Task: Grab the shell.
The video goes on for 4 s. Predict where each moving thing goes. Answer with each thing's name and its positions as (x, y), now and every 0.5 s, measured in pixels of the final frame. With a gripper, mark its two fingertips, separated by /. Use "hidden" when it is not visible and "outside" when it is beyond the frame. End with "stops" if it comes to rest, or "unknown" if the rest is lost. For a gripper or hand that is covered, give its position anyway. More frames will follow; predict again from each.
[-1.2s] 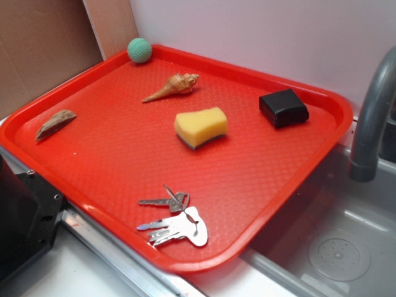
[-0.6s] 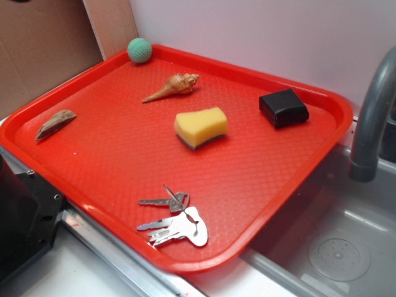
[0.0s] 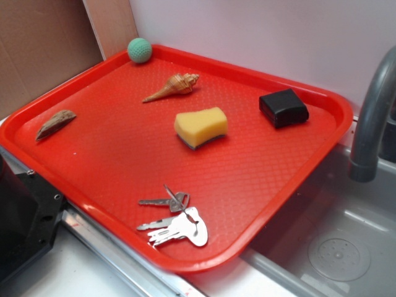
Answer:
brown spiral seashell: (175, 87) (175, 87) (175, 87) (175, 87) (174, 87) (172, 87) (170, 87) (143, 42) (127, 15)
black robot gripper: outside outside (138, 21)/(155, 42) (155, 46)/(176, 67) (164, 64)/(184, 85) (162, 73)/(181, 93) (160, 82)/(179, 101) (135, 38)/(160, 52) (120, 12)/(148, 22)

